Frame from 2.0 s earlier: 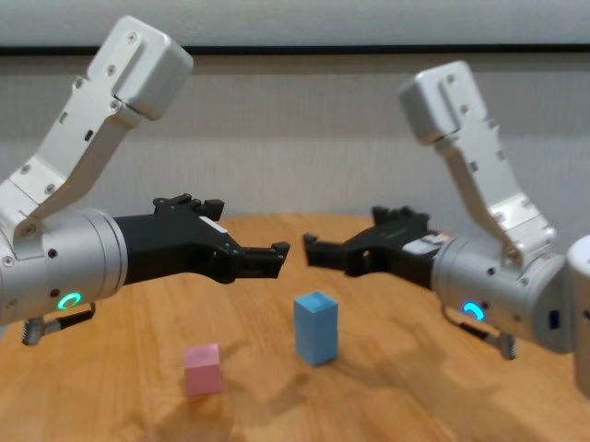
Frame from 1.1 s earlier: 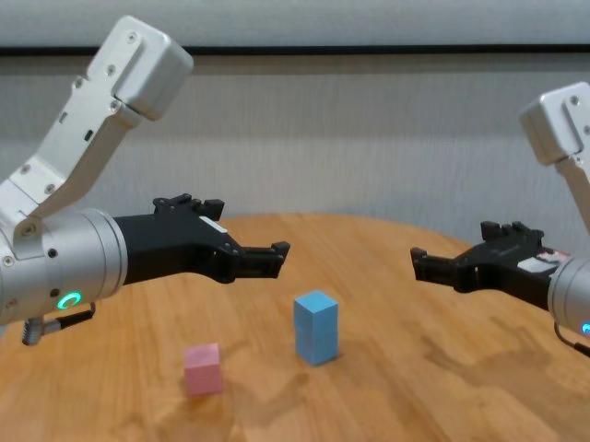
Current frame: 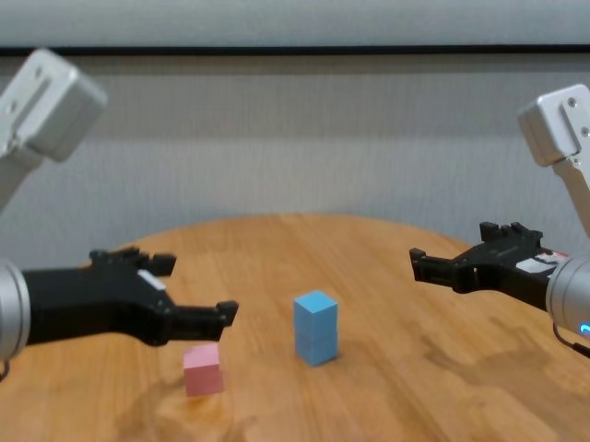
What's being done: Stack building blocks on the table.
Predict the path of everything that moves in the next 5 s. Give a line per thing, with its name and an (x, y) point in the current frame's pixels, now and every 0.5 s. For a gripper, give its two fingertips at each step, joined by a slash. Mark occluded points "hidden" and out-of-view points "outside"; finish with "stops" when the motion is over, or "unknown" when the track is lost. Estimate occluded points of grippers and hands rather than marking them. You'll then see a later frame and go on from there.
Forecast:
robot's left gripper: (173, 246)/(230, 290) (166, 277)/(219, 319) (180, 296)/(228, 341) (185, 300)/(231, 344) (183, 302)/(227, 346) (180, 315)/(225, 359) (180, 324)/(227, 368) (188, 330)/(234, 375) (190, 333)/(237, 377) (192, 333)/(237, 375) (199, 337)/(234, 370)

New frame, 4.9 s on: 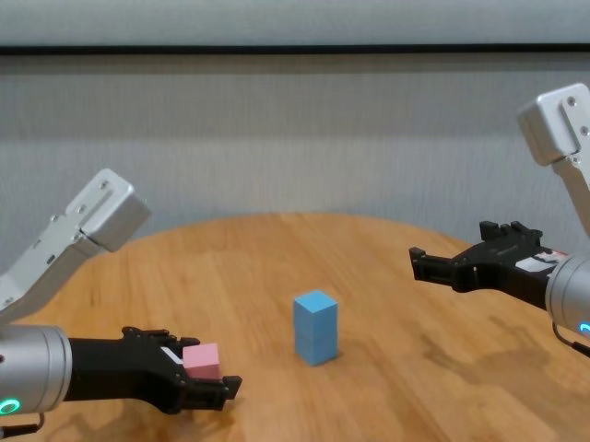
pink cube: (203, 369) (206, 371) (206, 372) (201, 366) (218, 322) (275, 245) (307, 254) (314, 258) (316, 264) (319, 271) (320, 276)
robot's left gripper: (197, 336)/(235, 371) (202, 341)/(229, 366) (201, 342)/(225, 365) (196, 336)/(221, 359) (210, 288)/(236, 310) (267, 226)/(294, 248) (302, 225)/(327, 247) (309, 232)/(334, 254) (312, 238)/(337, 260) (315, 244)/(340, 266) (316, 248)/(341, 271)

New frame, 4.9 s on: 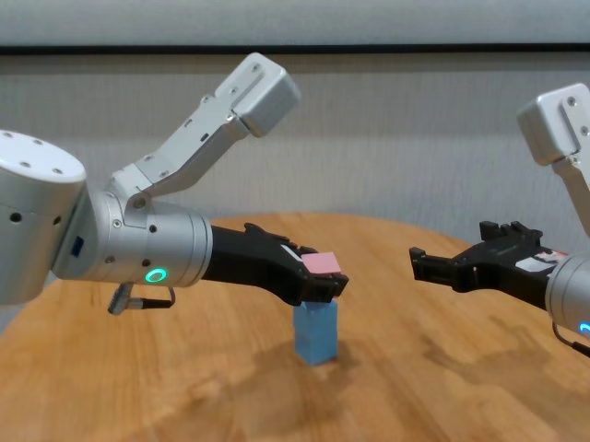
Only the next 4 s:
robot's left gripper: (316, 247)/(341, 270) (315, 252)/(340, 275) (311, 250)/(339, 275) (304, 226)/(345, 261) (278, 192)/(329, 231) (220, 182)/(272, 220) (183, 188)/(236, 226) stops

